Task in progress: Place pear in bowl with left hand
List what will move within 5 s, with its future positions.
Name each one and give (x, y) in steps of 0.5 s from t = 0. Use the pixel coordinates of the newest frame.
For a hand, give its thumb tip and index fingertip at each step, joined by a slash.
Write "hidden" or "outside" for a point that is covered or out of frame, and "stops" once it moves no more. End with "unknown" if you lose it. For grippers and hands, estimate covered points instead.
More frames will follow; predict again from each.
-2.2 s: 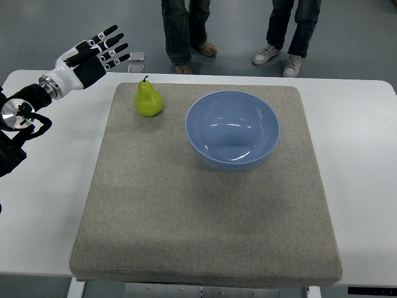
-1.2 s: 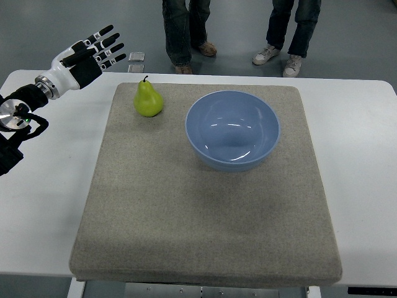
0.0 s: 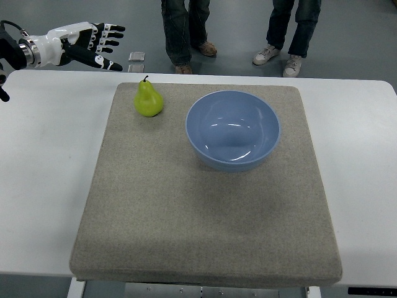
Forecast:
green pear: (148, 99) (148, 99) (148, 99) (148, 99) (148, 100) (149, 101) (149, 101) (146, 79) (143, 51) (145, 25) (184, 37)
black and white robot hand: (121, 68)/(124, 29) (127, 80)/(138, 39) (134, 94)/(147, 55) (142, 108)/(157, 70) (146, 118)/(162, 84) (148, 119)/(161, 91) (149, 119)/(161, 95) (146, 99)/(160, 73) (142, 73)/(158, 45) (145, 50)/(163, 19) (179, 62)/(204, 31)

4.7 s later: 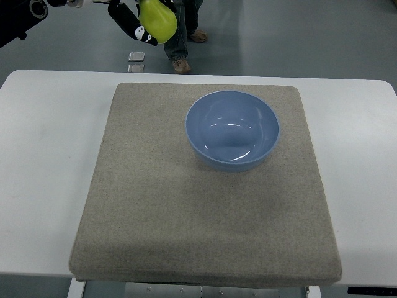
green pear: (157, 19) (201, 48) (227, 85) (231, 103) (235, 120) (228, 137) (225, 141) stops
black and white robot hand: (156, 44)/(176, 12) (194, 74)/(222, 43) (218, 109)/(249, 82) (222, 125)/(252, 99) (227, 141)/(254, 116) (224, 141)/(261, 102) (229, 106)/(258, 53) (205, 37)/(204, 9) (148, 10)/(149, 0) (95, 23)/(116, 4) (98, 43)/(120, 25)

